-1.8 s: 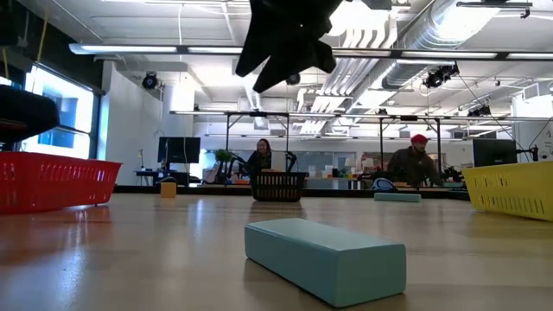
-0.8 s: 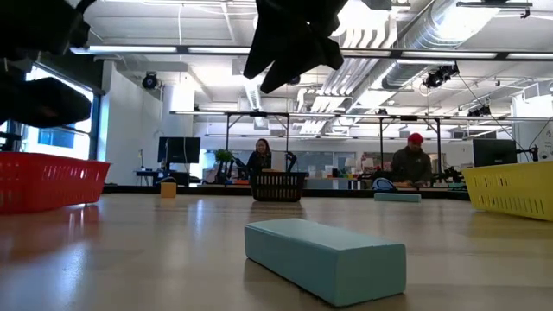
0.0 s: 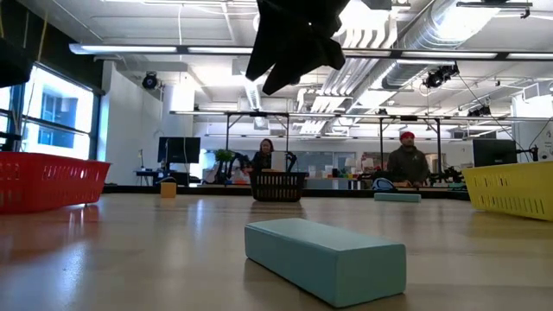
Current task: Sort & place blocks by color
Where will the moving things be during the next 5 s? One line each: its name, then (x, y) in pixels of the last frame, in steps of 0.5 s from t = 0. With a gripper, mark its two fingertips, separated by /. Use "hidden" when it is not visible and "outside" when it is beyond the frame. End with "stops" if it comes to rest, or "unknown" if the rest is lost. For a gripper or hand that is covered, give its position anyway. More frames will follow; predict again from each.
green arch block: hidden hidden hidden hidden (113, 149) (161, 137) (225, 104) (270, 65) (272, 67) (335, 105) (408, 112)
robot's left gripper: outside outside outside outside (77, 202)/(48, 206) (188, 165)/(178, 167) (248, 129)/(243, 129) (287, 86)/(286, 82) (290, 92)/(289, 86) (265, 129)/(263, 129) (237, 154)/(234, 159)
robot's right gripper: (251, 80)/(266, 92) (253, 72)/(268, 85) (253, 73)/(268, 85) (263, 60)/(276, 76) (275, 42)/(286, 63) (264, 38)/(275, 59) (265, 37)/(274, 59) (279, 47)/(284, 68) (284, 54)/(287, 65) (331, 95)/(337, 98) (412, 110)/(419, 106)

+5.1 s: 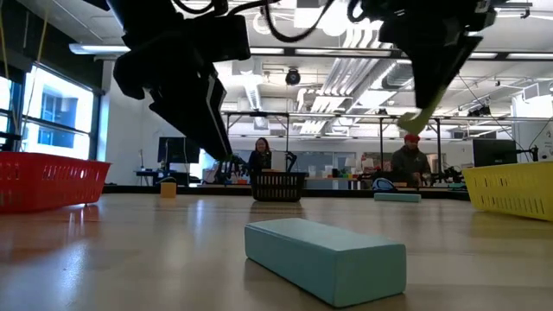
green arch block: (423, 111) (442, 117) (494, 141) (526, 162) hidden hidden hidden hidden hidden hidden hidden
robot's left gripper: (234, 156)/(231, 161) (232, 158)/(228, 163) (232, 158)/(229, 163) (233, 158)/(229, 163) (232, 158)/(228, 163) (230, 161)/(225, 165) (229, 161)/(225, 164) (227, 162)/(222, 165) (226, 163)/(221, 166) (227, 163)/(219, 167) (253, 148)/(246, 142)
robot's right gripper: (424, 107)/(430, 102) (441, 116)/(450, 111) (507, 131)/(522, 127) (521, 156)/(545, 152) (535, 124)/outside outside outside outside outside outside outside

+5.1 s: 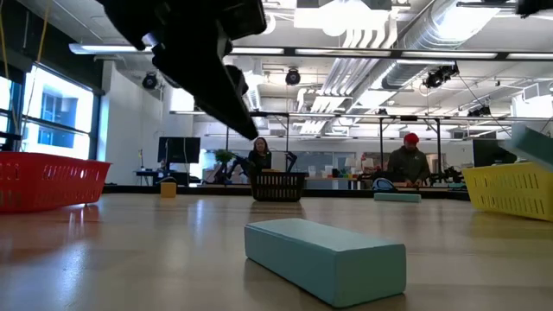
teal rectangular block: (531, 147) (404, 116) (339, 100) (316, 94) (304, 90) (301, 89) (239, 94) (135, 103) (31, 111) (21, 131) hidden
robot's left gripper: (263, 140)/(257, 132) (305, 98)/(304, 81) (313, 85)/(310, 69) (309, 90)/(303, 80) (303, 94)/(294, 85) (303, 93)/(295, 86) (279, 118)/(273, 117) (157, 106)/(147, 107) (49, 113)/(36, 113) (43, 133)/(24, 136) (54, 133)/(33, 138)
robot's right gripper: outside (391, 118)/(397, 119) (330, 112)/(337, 114) (311, 92)/(318, 97) (297, 91)/(304, 97) (293, 92)/(301, 98) (286, 87)/(305, 102) (283, 94)/(302, 105) (278, 109)/(298, 116) (275, 114)/(295, 119) (276, 115)/(296, 119)

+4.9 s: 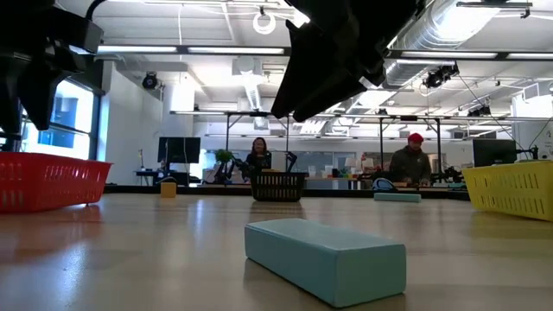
robot's left gripper: (50, 133)/(26, 138) (110, 114)/(106, 119) (163, 89)/(173, 92) (168, 91)/(186, 89) (168, 110)/(188, 110) (168, 142)/(189, 142) (156, 159)/(178, 162) (158, 172)/(181, 175) (155, 174)/(177, 177) (158, 185)/(180, 187) (163, 186)/(177, 188)

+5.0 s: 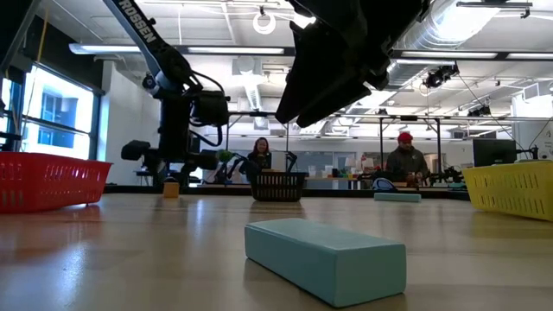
orange block: (171, 190) (192, 171) (213, 152) (232, 142) (248, 146) (265, 150) hidden hidden hidden hidden hidden
robot's left gripper: (163, 186)/(177, 188) (167, 185)/(175, 188) (190, 165)/(196, 167) (241, 126)/(247, 124) (255, 148)/(261, 147) (262, 150)/(267, 149) (261, 147)/(269, 147) (259, 138)/(266, 136) (234, 92)/(238, 88) (198, 78)/(199, 72) (182, 81)/(179, 73)
robot's right gripper: (281, 121)/(300, 126) (281, 121)/(300, 126) (281, 120)/(300, 125) (280, 119)/(301, 126) (281, 115)/(305, 125) (282, 115)/(306, 125) (281, 114)/(306, 125) (283, 117)/(309, 128) (301, 136)/(324, 140) (335, 164)/(354, 159) (358, 168)/(371, 158)

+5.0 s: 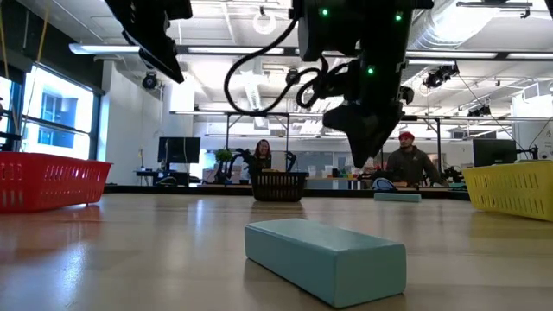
long teal block: (397, 198) (397, 198) (397, 198) (397, 198) (397, 198) (397, 198) (393, 178) (379, 152) (329, 102) (279, 51) (253, 27)
robot's left gripper: (182, 81)/(179, 73) (177, 75)/(171, 66) (174, 78)/(168, 70) (174, 78)/(168, 70) (174, 78)/(168, 70) (175, 78)/(168, 71) (175, 78)/(168, 71) (174, 78)/(168, 70) (183, 73)/(184, 61) (207, 52)/(207, 38) (222, 14)/outside
robot's right gripper: (358, 168)/(371, 158) (370, 149)/(380, 140) (385, 162)/(393, 156) (387, 167)/(396, 164) (399, 188)/(406, 184) (408, 204)/(415, 200) (417, 197)/(421, 195) (395, 159)/(400, 157) (363, 132)/(369, 131) (281, 70)/(288, 74) (254, 41)/(260, 46)

